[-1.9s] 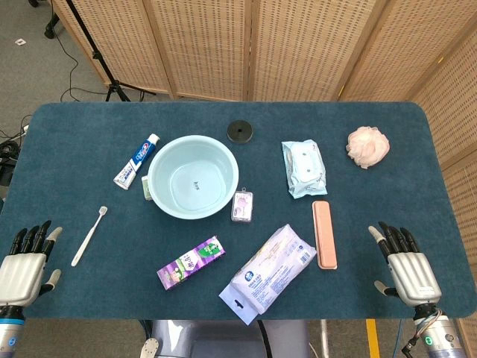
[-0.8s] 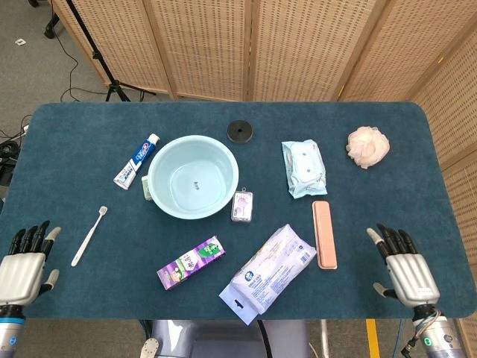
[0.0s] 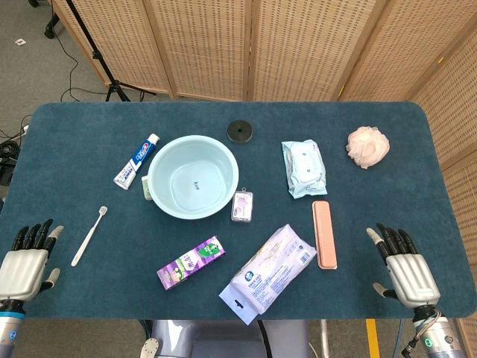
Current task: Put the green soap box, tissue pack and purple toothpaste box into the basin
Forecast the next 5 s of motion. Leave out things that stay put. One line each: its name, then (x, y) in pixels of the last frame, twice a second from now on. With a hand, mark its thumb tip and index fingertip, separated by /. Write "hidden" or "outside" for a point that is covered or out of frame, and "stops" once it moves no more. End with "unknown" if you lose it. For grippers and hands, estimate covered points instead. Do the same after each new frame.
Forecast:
left robot hand: (58, 270)/(62, 227) (65, 259)/(74, 217) (67, 257)/(78, 216) (63, 247)/(71, 207) (78, 233)/(84, 195) (100, 212)/(103, 177) (123, 200)/(121, 168) (138, 196)/(136, 166) (145, 197)/(143, 168) (147, 198)/(146, 169) (149, 198)/(148, 172)
right robot hand: (374, 284)/(368, 229) (373, 285)/(366, 230) (373, 285)/(366, 230) (373, 285)/(366, 230) (374, 284)/(367, 230) (377, 285)/(371, 232) (381, 284)/(378, 231) stops

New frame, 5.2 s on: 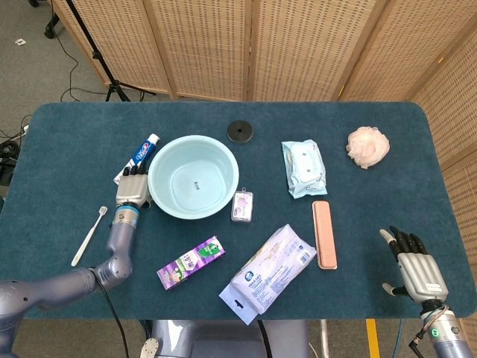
green soap box: hidden hidden (150, 186) (147, 182) (126, 182) (122, 175) (149, 168) (185, 174) (195, 182) stops
left robot hand: (150, 198)/(148, 173) (151, 198)/(148, 174) (149, 196)/(148, 172) (143, 194)/(143, 169) (120, 194)/(122, 166) (114, 187)/(118, 158) (141, 180)/(147, 152) (175, 186)/(182, 155) (176, 196)/(182, 158) (142, 215)/(149, 173) (98, 243)/(106, 198)
right robot hand: (384, 284)/(382, 230) (383, 284)/(381, 230) (384, 284)/(382, 230) (383, 284)/(381, 229) (382, 282)/(380, 227) (382, 282)/(381, 226) (385, 282)/(386, 225) (394, 283)/(397, 226) (403, 286)/(408, 229) (402, 288)/(405, 231) (396, 289)/(394, 233)

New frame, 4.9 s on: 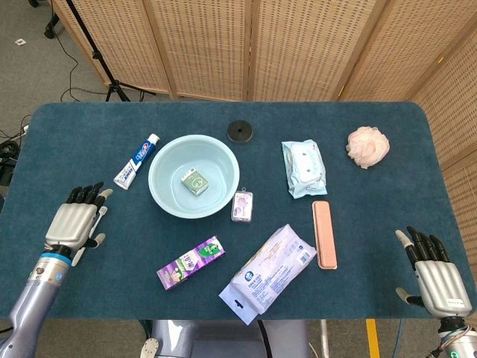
lavender tissue pack: (269, 273) (269, 273) (269, 273) (269, 273) (269, 273) (269, 273) (267, 272) (266, 273) (271, 269) (275, 253) (273, 231)
left robot hand: (103, 236)/(111, 190) (83, 268)/(89, 223) (76, 280)/(77, 235) (76, 282)/(77, 237) (75, 283)/(75, 239) stops
right robot hand: (397, 289)/(397, 232) (387, 291)/(383, 235) (365, 294)/(354, 239) (325, 296)/(303, 245) (300, 290)/(273, 244) (284, 294)/(253, 250) (277, 300)/(245, 258) (274, 300)/(244, 261) (279, 293)/(252, 259) (284, 278)/(256, 242) (282, 257)/(253, 218)

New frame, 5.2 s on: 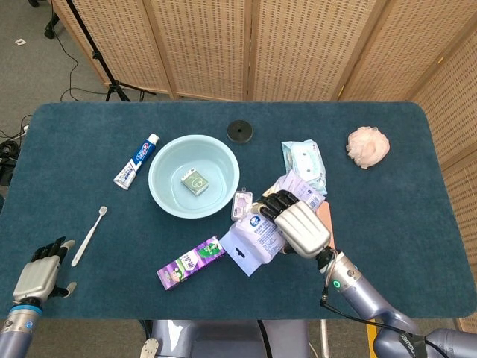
lavender tissue pack: (273, 222) (241, 210) (214, 202) (205, 196) (188, 195) (179, 194) stops
left robot hand: (75, 283)/(74, 242) (80, 288)/(80, 246) (78, 287)/(78, 245) (72, 282)/(70, 240) (69, 280)/(68, 238) (70, 280)/(70, 238) (73, 281)/(72, 239) (76, 282)/(76, 240) (79, 284)/(80, 241) (81, 285)/(83, 242) (84, 286)/(86, 244)
right robot hand: (281, 249)/(252, 209) (251, 236)/(221, 198) (223, 227)/(195, 192) (213, 219)/(187, 184) (200, 213)/(176, 177) (203, 203)/(178, 164) (237, 194)/(213, 153) (300, 218)/(285, 171) (344, 272)/(339, 223) (349, 296)/(344, 247) (348, 302)/(342, 253)

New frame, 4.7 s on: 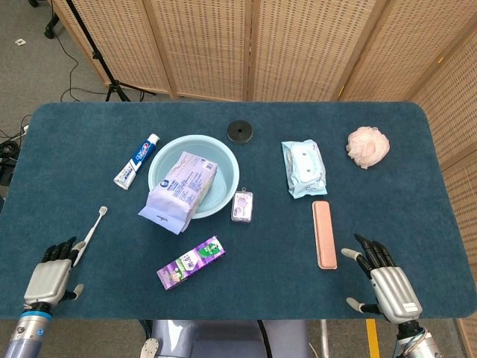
left robot hand: (82, 286)/(84, 242) (85, 286)/(88, 245) (86, 277)/(89, 234) (100, 274)/(104, 232) (124, 276)/(126, 233) (153, 280)/(153, 237) (173, 280)/(174, 239) (177, 280)/(178, 240) (179, 281)/(181, 242) (179, 283)/(180, 246) (173, 280)/(174, 247)
right robot hand: (347, 300)/(342, 251) (348, 303)/(341, 254) (347, 303)/(341, 254) (349, 301)/(343, 253) (351, 300)/(346, 251) (353, 298)/(349, 248) (357, 296)/(354, 245) (358, 294)/(356, 244) (360, 293)/(358, 242) (363, 291)/(362, 241) (364, 290)/(365, 240)

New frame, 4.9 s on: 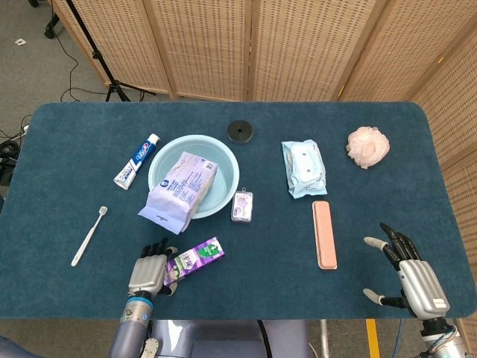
purple toothpaste box: (190, 262) (187, 254) (192, 244) (186, 243) (189, 242) (185, 241) (156, 241) (126, 234) (109, 214) (110, 188) (113, 160)
left robot hand: (175, 283)/(176, 249) (165, 267)/(165, 240) (170, 256)/(169, 232) (164, 256)/(164, 229) (167, 255)/(167, 228) (165, 254)/(165, 226) (141, 256)/(141, 227) (117, 250)/(117, 221) (103, 232)/(102, 201) (102, 206)/(100, 175) (107, 176)/(106, 145)

